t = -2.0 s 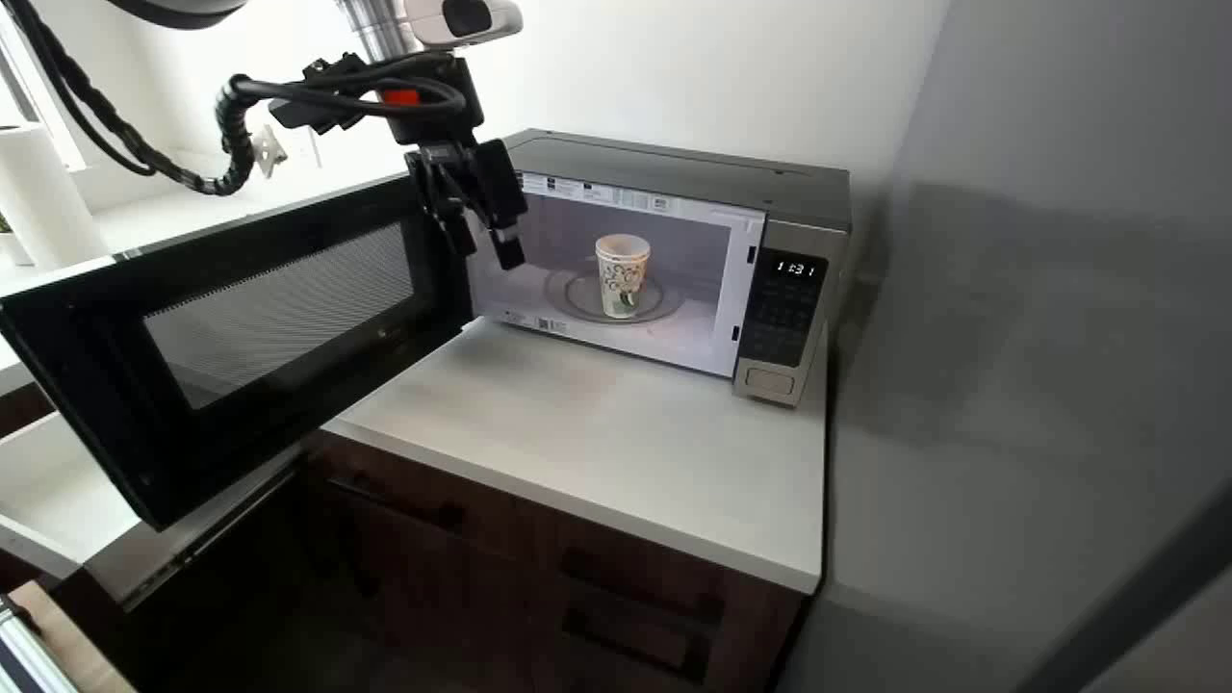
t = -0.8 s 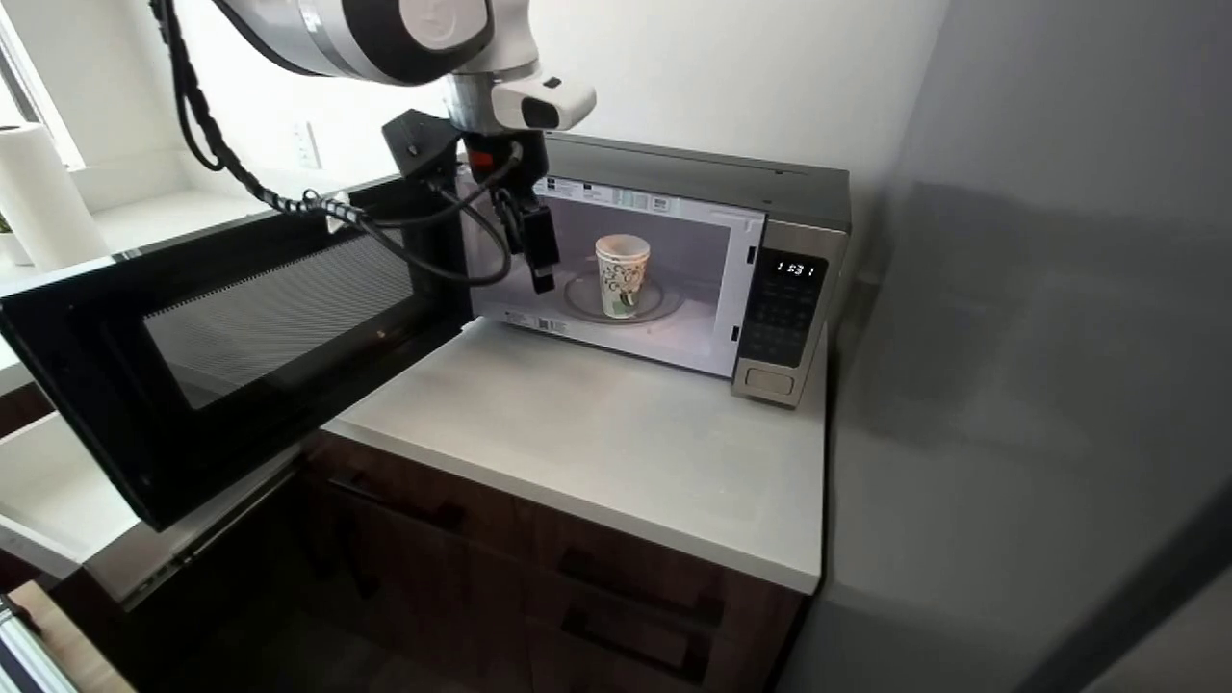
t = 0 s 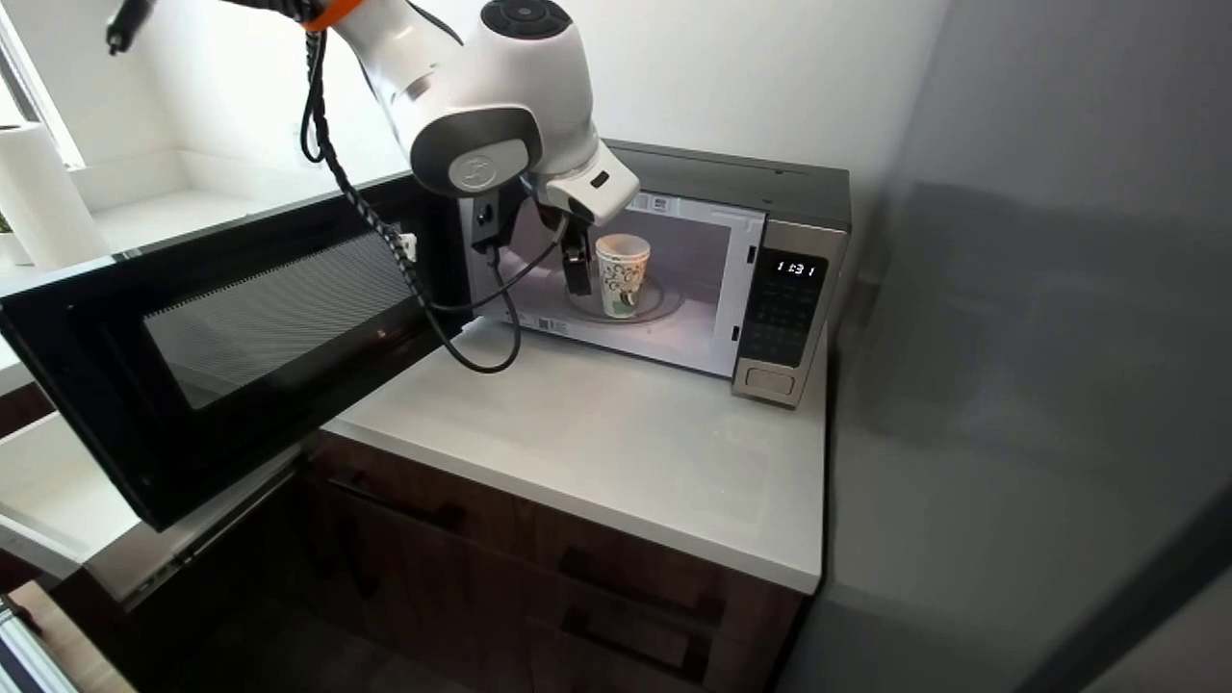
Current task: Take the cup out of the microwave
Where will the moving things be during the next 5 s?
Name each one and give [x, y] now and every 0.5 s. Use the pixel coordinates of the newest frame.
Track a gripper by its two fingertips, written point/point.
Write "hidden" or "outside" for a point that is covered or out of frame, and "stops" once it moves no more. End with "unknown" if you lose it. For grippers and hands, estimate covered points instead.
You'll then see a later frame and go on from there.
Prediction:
gripper: [585, 293]/[580, 243] [587, 293]/[582, 243] [596, 300]/[597, 250] [606, 304]/[610, 256] [613, 308]/[616, 259] [613, 307]/[619, 257] [619, 307]/[625, 257] [628, 324]/[633, 275] [634, 330]/[637, 292] [634, 305]/[635, 296] [635, 298]/[635, 296]

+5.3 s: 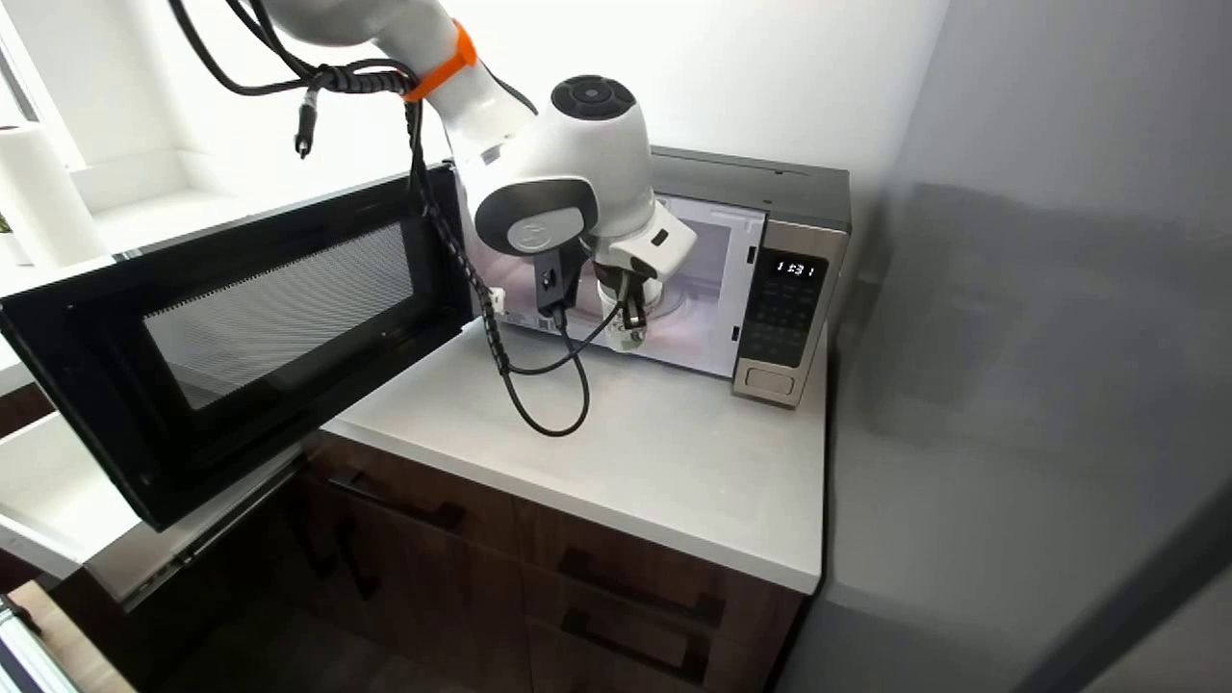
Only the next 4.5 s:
patterned paper cup: [628, 306] [659, 337] [689, 368] [722, 399] [763, 422] [791, 423] [798, 432] stops
gripper: [635, 325]/[635, 323] [629, 351]/[628, 349] [666, 373]/[665, 371] [730, 415]/[730, 413] [755, 443]/[757, 441] [791, 440]/[793, 438] [792, 448]/[793, 445] [792, 457]/[808, 423] [783, 386]/[799, 330] [657, 304]/[657, 249]

